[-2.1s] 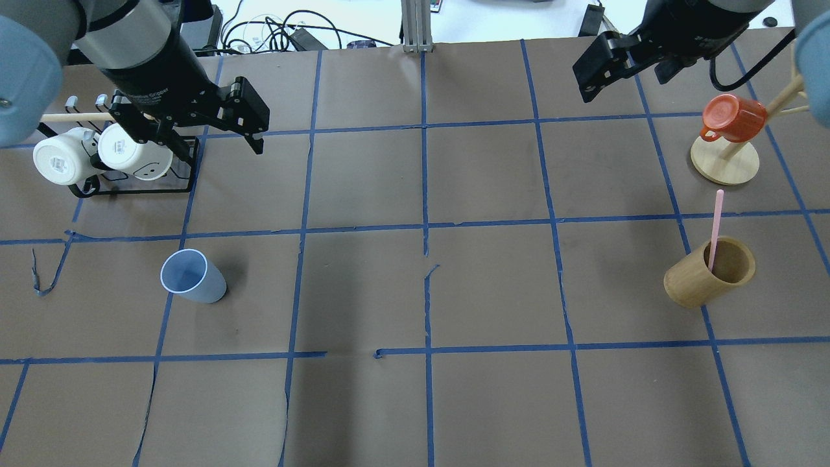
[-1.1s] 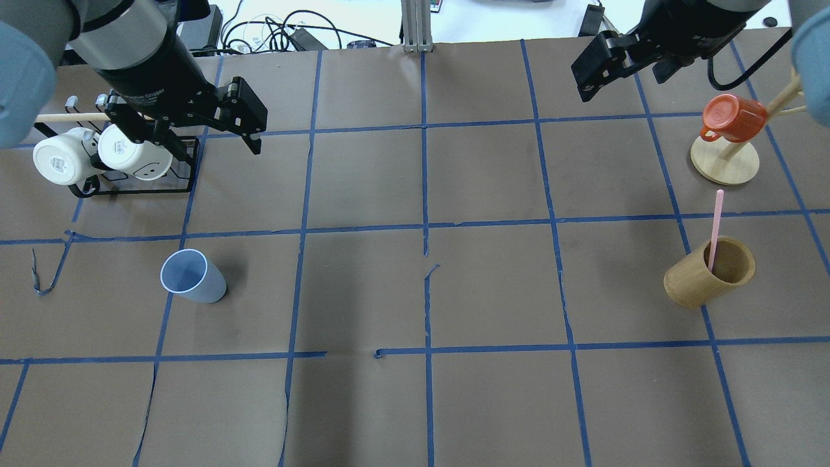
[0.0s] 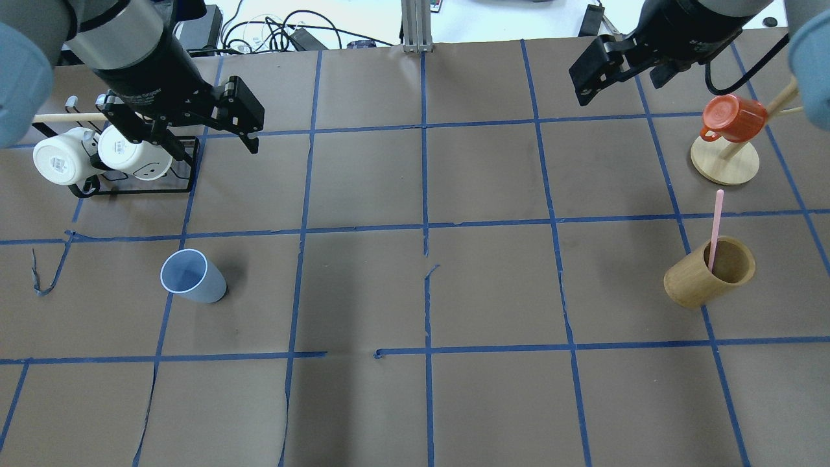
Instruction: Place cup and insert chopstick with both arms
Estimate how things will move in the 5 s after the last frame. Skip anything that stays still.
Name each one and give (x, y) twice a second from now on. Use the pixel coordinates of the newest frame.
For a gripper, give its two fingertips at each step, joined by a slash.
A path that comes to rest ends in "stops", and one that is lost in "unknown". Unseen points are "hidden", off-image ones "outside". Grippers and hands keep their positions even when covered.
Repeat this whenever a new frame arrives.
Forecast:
light blue cup: (193, 276) (193, 276) (193, 276) (193, 276) (193, 276) (193, 276) (193, 276) (194, 277) (203, 255) (289, 231) (392, 246)
robot's left gripper: (185, 155)/(253, 148) (186, 156)/(253, 152) (187, 160)/(254, 155) (189, 165)/(256, 160) (183, 175)/(248, 170) (175, 236)/(230, 233) (188, 284)/(236, 282) (210, 283)/(223, 283) (221, 255)/(223, 255) (306, 223)/(308, 223) (414, 245)/(417, 245)
robot's right gripper: (583, 97)/(651, 81) (581, 97)/(650, 82) (581, 97)/(649, 82) (581, 97)/(649, 82) (582, 97)/(650, 82) (582, 101)/(650, 86) (583, 126)/(652, 112) (584, 136)/(652, 122) (589, 140)/(656, 127) (661, 166)/(730, 160) (683, 188)/(742, 177)

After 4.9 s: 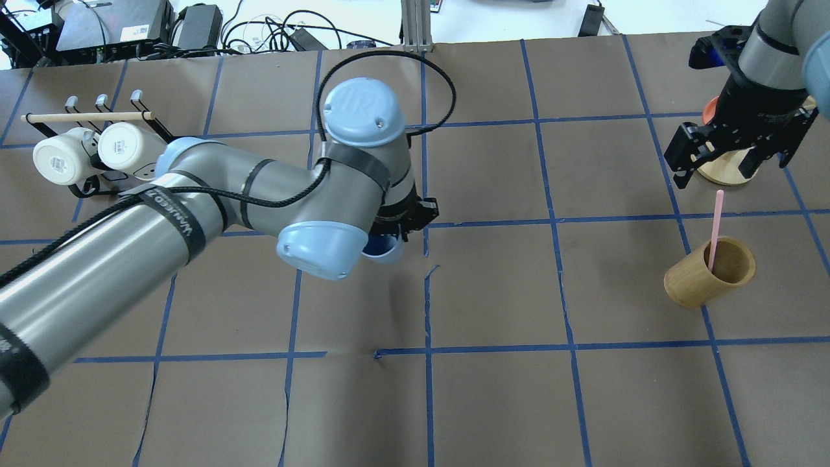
light blue cup: (381, 240) (419, 256) (432, 229) (432, 223) stops
pink chopstick: (715, 240) (715, 240) (715, 240) (715, 240) (715, 240) (716, 241) (716, 242) (730, 234) (756, 195) (657, 168) (484, 152)
robot's left gripper: (396, 235)/(399, 235) (437, 260)/(439, 259) (449, 231)/(452, 232) (440, 224)/(451, 225) (398, 180)/(445, 179) (347, 144)/(404, 137) (268, 152)/(333, 143) (221, 153)/(288, 154) (203, 143)/(269, 143) (198, 138)/(265, 138) (188, 141)/(257, 140)
robot's right gripper: (681, 181)/(745, 171) (689, 203)/(742, 187) (689, 209)/(736, 190) (690, 209)/(729, 186) (699, 213)/(732, 191) (706, 209)/(720, 200) (711, 211)/(715, 208) (724, 199)/(728, 196) (769, 144)/(774, 141) (692, 107)/(698, 104) (485, 102)/(491, 99)

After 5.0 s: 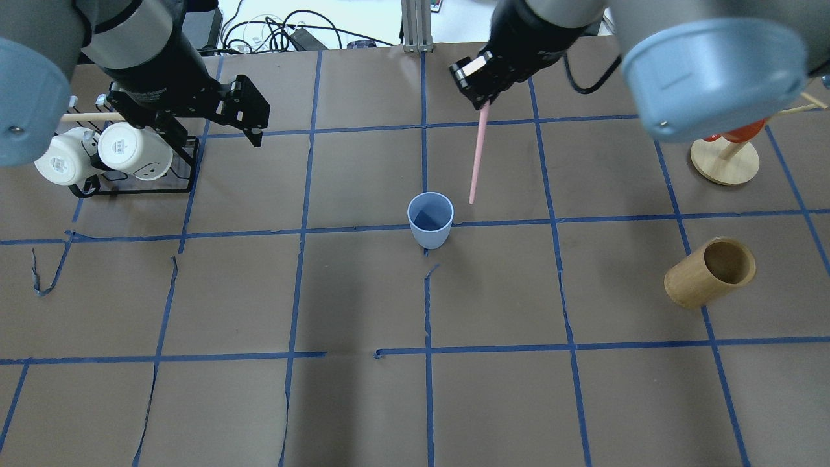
pink chopstick: (479, 152) (437, 159) (436, 180) (436, 191) (432, 195) (427, 190) stops
robot's right gripper: (481, 102)/(487, 99) (432, 115)/(438, 113) (433, 139)/(438, 137) (433, 150)/(438, 148) (431, 165)/(438, 162) (421, 155)/(443, 147) (469, 125)/(528, 110) (558, 136)/(624, 123) (579, 127)/(647, 113) stops

